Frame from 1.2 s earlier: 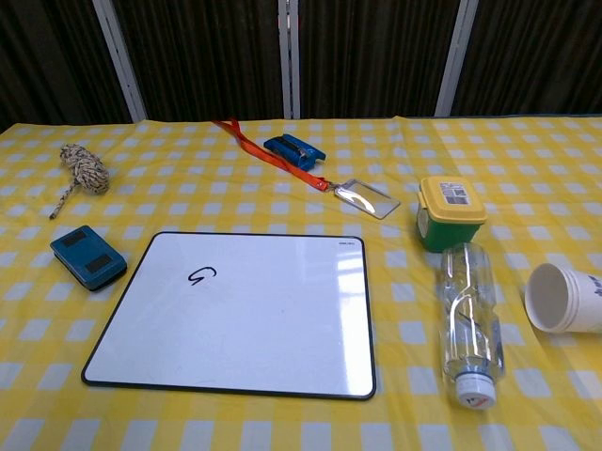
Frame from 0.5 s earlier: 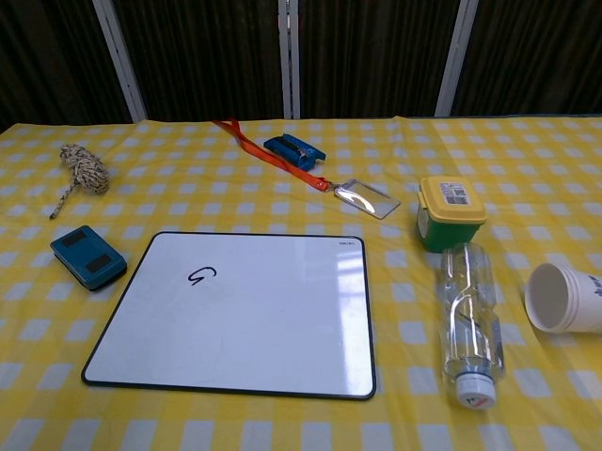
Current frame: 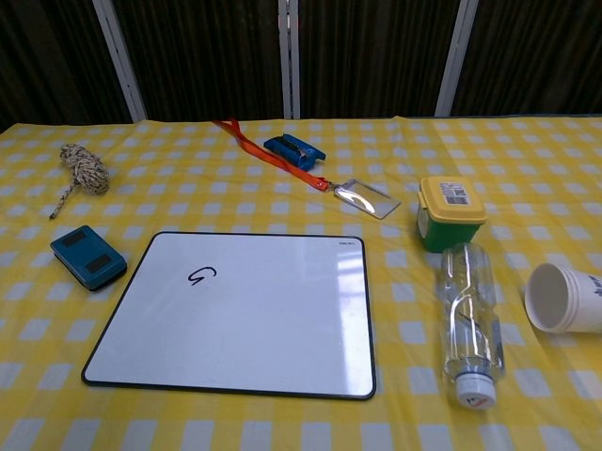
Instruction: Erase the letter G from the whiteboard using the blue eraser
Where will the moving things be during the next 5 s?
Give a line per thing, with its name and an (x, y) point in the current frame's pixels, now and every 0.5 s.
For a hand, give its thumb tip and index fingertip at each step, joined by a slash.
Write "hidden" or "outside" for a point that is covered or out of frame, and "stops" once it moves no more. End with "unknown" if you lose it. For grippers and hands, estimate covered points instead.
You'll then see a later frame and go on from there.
blue whiteboard eraser: (88, 257) (88, 257) (88, 257) (94, 247) (109, 234) (164, 230) (224, 262) (223, 271) (199, 264) (249, 281) (236, 263)
left robot hand: outside (17, 277)/(83, 219) (66, 279)/(126, 232) (83, 268)/(127, 229) (106, 254)/(134, 221) (161, 251)/(185, 213) (222, 283)/(241, 242) (222, 293)/(241, 252) (199, 285)/(217, 244) (249, 303)/(268, 261) (237, 285)/(253, 244)

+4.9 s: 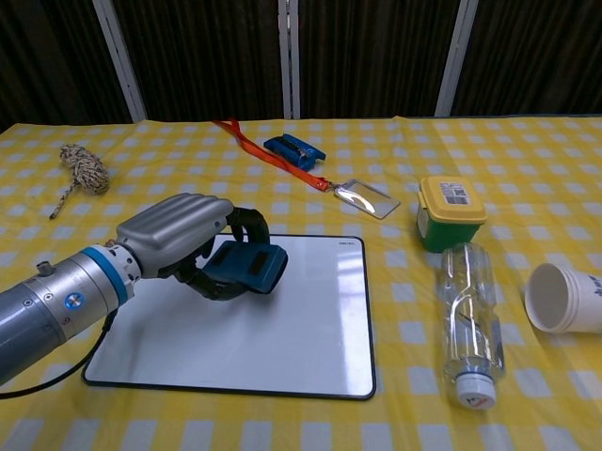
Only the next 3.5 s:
blue whiteboard eraser: (245, 267) (196, 249) (252, 277) (211, 265) (130, 221) (85, 223) (67, 260) (80, 268)
left robot hand: (246, 288)/(263, 247) (198, 269)/(213, 231) (253, 299)/(271, 257) (214, 288)/(231, 248) (133, 244)/(150, 203) (89, 245)/(106, 203) (72, 280)/(90, 238) (37, 280)/(57, 187)

